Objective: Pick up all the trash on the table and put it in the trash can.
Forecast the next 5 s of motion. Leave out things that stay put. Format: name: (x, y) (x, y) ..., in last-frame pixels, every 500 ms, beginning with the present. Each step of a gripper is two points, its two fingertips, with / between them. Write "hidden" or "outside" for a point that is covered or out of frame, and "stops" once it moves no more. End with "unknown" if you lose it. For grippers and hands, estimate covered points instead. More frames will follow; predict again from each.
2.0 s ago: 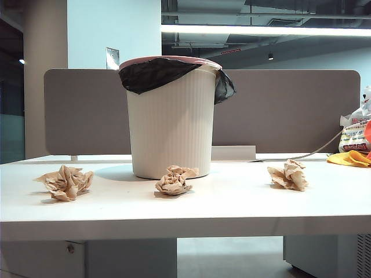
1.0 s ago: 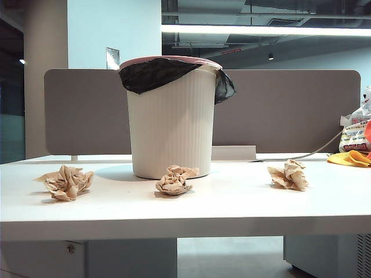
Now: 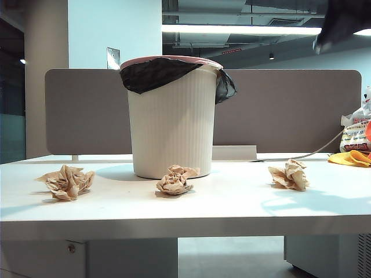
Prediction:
crumpled brown paper ball: (289, 175) (289, 175) (289, 175) hidden hidden hidden (171, 25) (174, 63) stops
robot's left gripper: outside (159, 20)/(159, 20) (168, 37)/(168, 37) (159, 52)/(159, 52) (156, 6)/(156, 6) outside outside outside outside outside outside
robot's right gripper: (315, 46)/(317, 47) (299, 120)/(301, 121) (272, 159)/(311, 163) (292, 183)/(305, 183) (275, 35)/(277, 35) outside (175, 32)/(177, 32) (165, 42)/(192, 48) outside outside outside

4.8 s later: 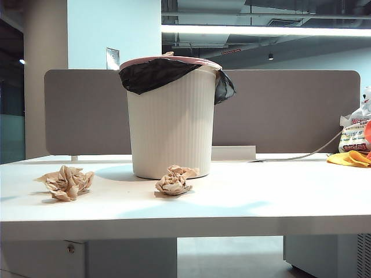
crumpled brown paper ball: (176, 181) (176, 181) (176, 181) (176, 181) (176, 181) (176, 181) (179, 176) (185, 115) hidden hidden (175, 20)
robot's left gripper: outside outside outside outside (122, 22)/(122, 22) (118, 37)/(118, 37) (113, 42)/(113, 42) (115, 36)/(115, 36) outside outside outside
robot's right gripper: outside outside (173, 32)/(175, 32) (214, 63)/(217, 64) (181, 138)/(183, 139) (155, 153)/(196, 154) (158, 192)/(198, 188) (181, 136)/(184, 136) outside outside (176, 42)/(179, 43)

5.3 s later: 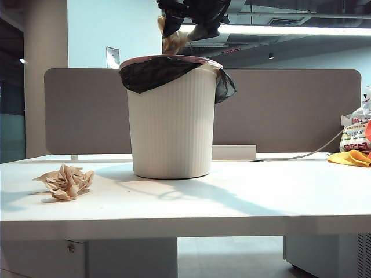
crumpled brown paper ball: (173, 37) (181, 45) (189, 53) stops
crumpled brown paper ball: (66, 182) (66, 182) (66, 182) (66, 182) (66, 182) (66, 182) (66, 179) (72, 130) (78, 81) (130, 47) (181, 33)
robot's right gripper: (165, 36)/(187, 40) (162, 28)/(193, 35) (167, 11)/(194, 28) outside outside (70, 115)/(72, 116) (34, 164)/(87, 170) (64, 189)/(77, 189) (74, 82)/(77, 82) outside (181, 12)/(183, 13)

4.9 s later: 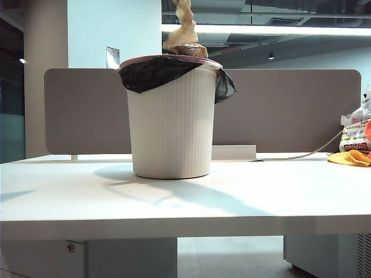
crumpled brown paper ball: (181, 26) (179, 50) (181, 52) stops
robot's left gripper: outside outside outside outside outside outside (22, 98)/(22, 98) (21, 140)/(21, 140) (21, 149)/(21, 149) outside outside
robot's right gripper: outside (171, 18)/(191, 23) outside outside outside outside (334, 62)/(337, 63) (349, 139)/(351, 140) (348, 137)/(351, 138) outside outside

